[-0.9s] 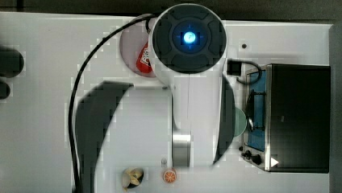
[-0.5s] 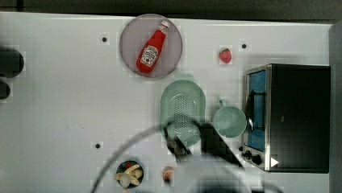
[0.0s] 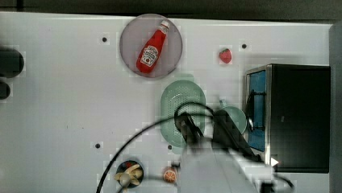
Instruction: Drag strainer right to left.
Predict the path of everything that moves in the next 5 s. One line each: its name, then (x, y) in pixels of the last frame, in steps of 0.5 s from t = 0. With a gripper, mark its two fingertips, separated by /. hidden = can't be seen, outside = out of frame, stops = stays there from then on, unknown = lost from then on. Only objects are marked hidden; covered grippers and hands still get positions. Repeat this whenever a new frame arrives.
green oval strainer: (183, 114) (183, 114) (182, 113) (181, 113) (180, 113) (171, 115) (146, 119) (130, 119) (117, 116) (104, 113) (83, 114)
gripper: (207, 155)/(187, 122) (192, 138)/(182, 114) (185, 128)/(181, 105) (173, 125)/(171, 104) (170, 125)/(169, 104) (154, 125)/(154, 104) (128, 129)/(128, 108) (113, 129)/(113, 107) (103, 126)/(103, 104) (89, 121)/(92, 99) (68, 122)/(70, 101)

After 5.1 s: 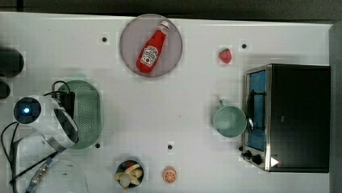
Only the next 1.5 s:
gripper: (64, 123)/(66, 101) (69, 130)/(69, 108) (79, 124)/(72, 98) (134, 110)/(119, 76)

